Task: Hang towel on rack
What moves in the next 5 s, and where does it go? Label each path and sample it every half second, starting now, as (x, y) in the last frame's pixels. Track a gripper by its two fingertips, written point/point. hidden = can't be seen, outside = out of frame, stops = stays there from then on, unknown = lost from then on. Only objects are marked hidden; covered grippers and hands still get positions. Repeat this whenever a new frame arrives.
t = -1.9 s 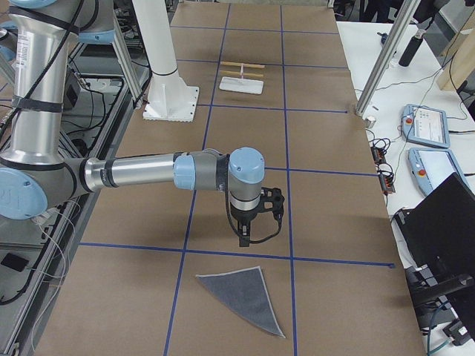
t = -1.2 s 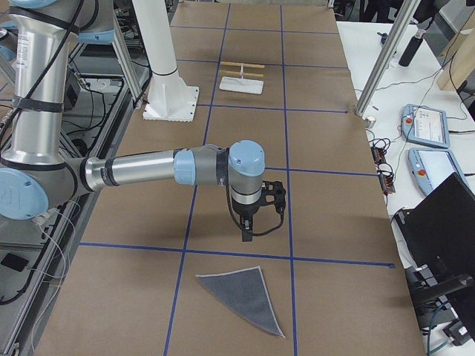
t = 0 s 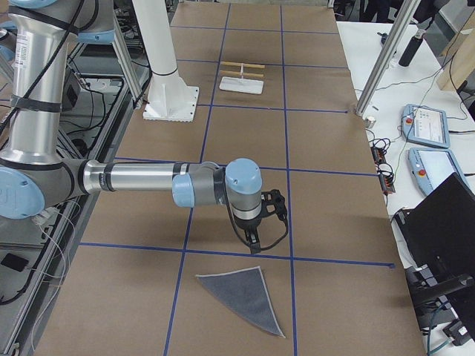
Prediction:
grey and blue towel: (246, 295) (246, 295) (246, 295) (246, 295) (246, 295) (246, 295) (246, 295) (247, 295) (248, 298) (280, 291) (293, 249)
robot's right gripper: (247, 224)/(254, 249) (253, 268)/(261, 295) (261, 302)/(269, 332) (270, 311)/(277, 342) (270, 308)/(277, 337) (267, 313)/(273, 339) (265, 317)/(270, 339) (265, 318)/(269, 333) (274, 322)/(274, 322) (304, 295)/(304, 295) (334, 221)/(334, 221)

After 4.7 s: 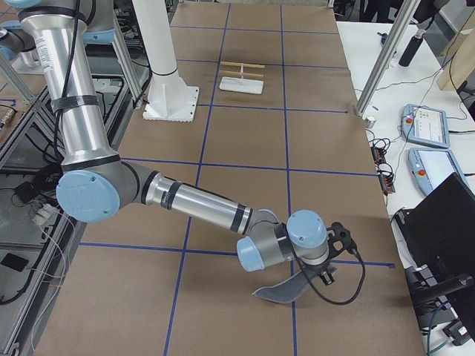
grey and blue towel: (292, 288) (293, 224) (294, 161) (290, 119) (282, 99) (274, 79) (269, 68) (266, 69) stops
robot's left gripper: outside outside outside (297, 9)/(296, 11) (290, 30)/(297, 28) (282, 48)/(293, 46) (277, 53)/(288, 51) (271, 59)/(281, 58) (270, 61)/(278, 60) (272, 64)/(274, 63) (272, 64)/(274, 64)
robot's right gripper: (320, 272)/(320, 272) (331, 185)/(331, 186) (310, 124)/(311, 124) (293, 86)/(293, 86) (282, 62)/(282, 62) (273, 49)/(273, 49) (266, 49)/(266, 49) stops

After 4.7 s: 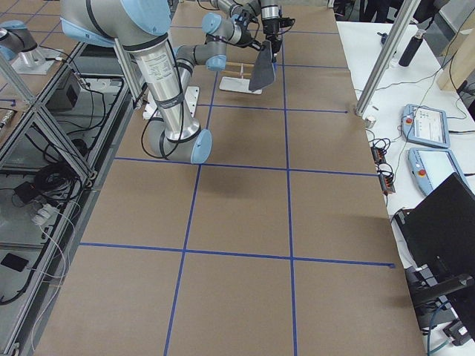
grey and blue towel: (263, 69) (266, 69) (269, 69) (272, 70) (277, 61) (269, 63) (256, 63) (245, 61) (248, 61) (251, 67) (252, 75)
robot's left gripper: (272, 64)/(274, 63) (272, 64)/(274, 64) (273, 64)/(273, 64) (277, 60)/(277, 60) (285, 52)/(286, 52) (274, 51)/(274, 51) (252, 60)/(252, 60) (248, 57)/(248, 57) (255, 57)/(255, 57) (260, 58)/(261, 60) (265, 53)/(266, 57)
robot's right gripper: (264, 49)/(264, 49) (264, 48)/(264, 49) (266, 49)/(266, 49) (263, 51)/(269, 56) (258, 56)/(267, 67) (274, 70)/(281, 83) (296, 96)/(304, 109) (306, 110)/(315, 123) (307, 115)/(316, 128) (307, 117)/(317, 129) (307, 119)/(316, 132)

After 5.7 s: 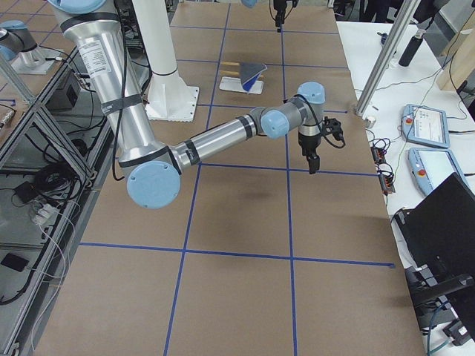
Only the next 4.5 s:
robot's left gripper: (283, 24)/(279, 32) outside/(281, 2) outside outside outside outside outside outside outside outside
robot's right gripper: (305, 158)/(312, 175) (291, 200)/(300, 220) (281, 221)/(289, 245) (271, 230)/(278, 255) (269, 230)/(276, 256) (268, 230)/(275, 256) (267, 230)/(273, 256) (264, 230)/(270, 255) stops

